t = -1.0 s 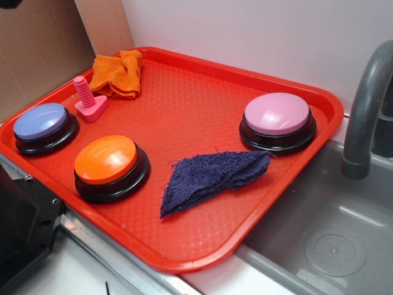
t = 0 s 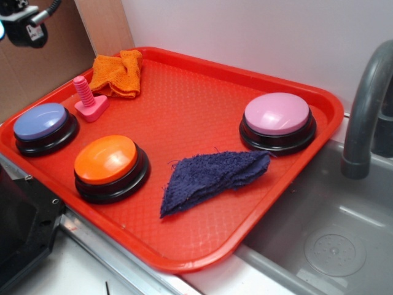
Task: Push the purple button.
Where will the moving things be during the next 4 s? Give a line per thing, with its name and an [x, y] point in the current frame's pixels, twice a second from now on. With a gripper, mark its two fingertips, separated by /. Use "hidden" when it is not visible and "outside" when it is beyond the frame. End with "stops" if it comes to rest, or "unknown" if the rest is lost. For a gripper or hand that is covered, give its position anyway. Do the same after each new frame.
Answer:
robot's right gripper: [0, 37]/[36, 41] [3, 73]/[38, 82] [20, 102]/[49, 114] [33, 106]/[60, 120] [33, 106]/[61, 120] [23, 102]/[51, 116] [17, 92]/[47, 106] [17, 81]/[47, 95] [13, 71]/[44, 85]

